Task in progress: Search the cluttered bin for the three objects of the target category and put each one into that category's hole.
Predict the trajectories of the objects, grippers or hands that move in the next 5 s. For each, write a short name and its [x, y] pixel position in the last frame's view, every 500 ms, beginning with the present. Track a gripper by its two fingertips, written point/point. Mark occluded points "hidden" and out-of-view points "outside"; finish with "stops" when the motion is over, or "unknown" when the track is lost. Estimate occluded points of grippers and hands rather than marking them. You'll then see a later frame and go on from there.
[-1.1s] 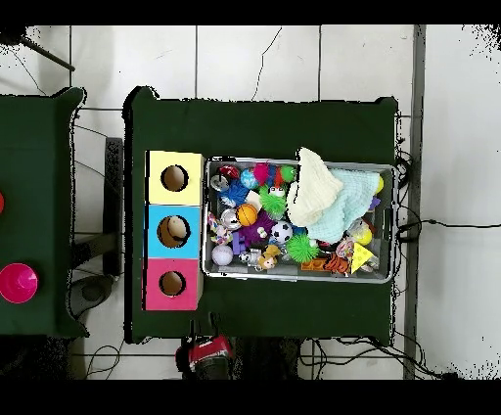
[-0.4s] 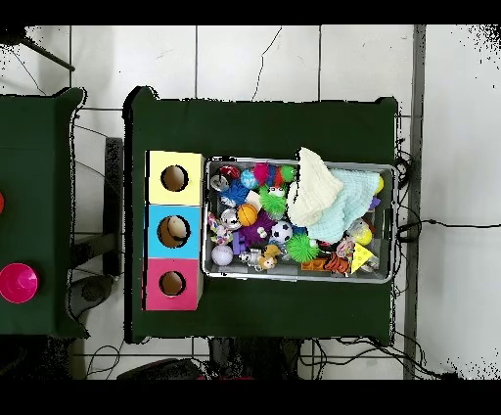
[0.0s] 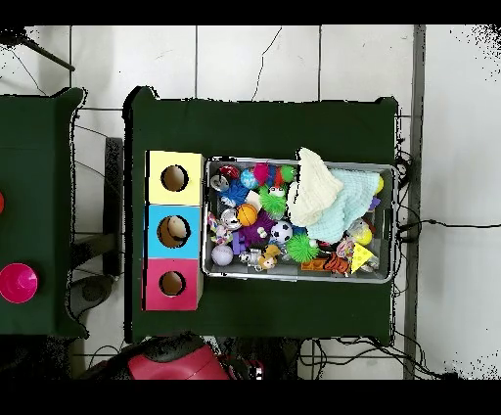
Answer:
robot gripper: [222, 368]/[241, 366] [220, 353]/[239, 352] [211, 366]/[229, 362] outside outside outside outside outside [218, 365]/[236, 363] [218, 345]/[237, 343] [218, 324]/[237, 324]

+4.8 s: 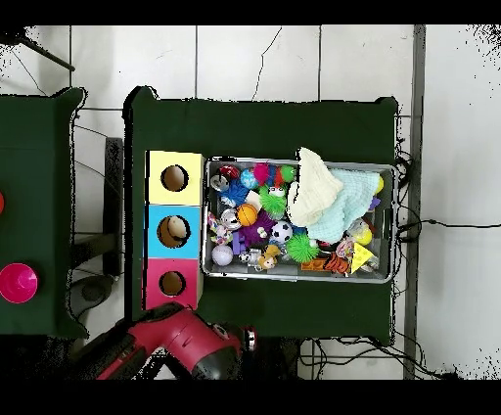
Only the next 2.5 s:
robot gripper: [218, 332]/[237, 331] [219, 313]/[237, 312] [221, 292]/[240, 291] [226, 272]/[245, 273] [227, 256]/[246, 257] [223, 242]/[242, 243]

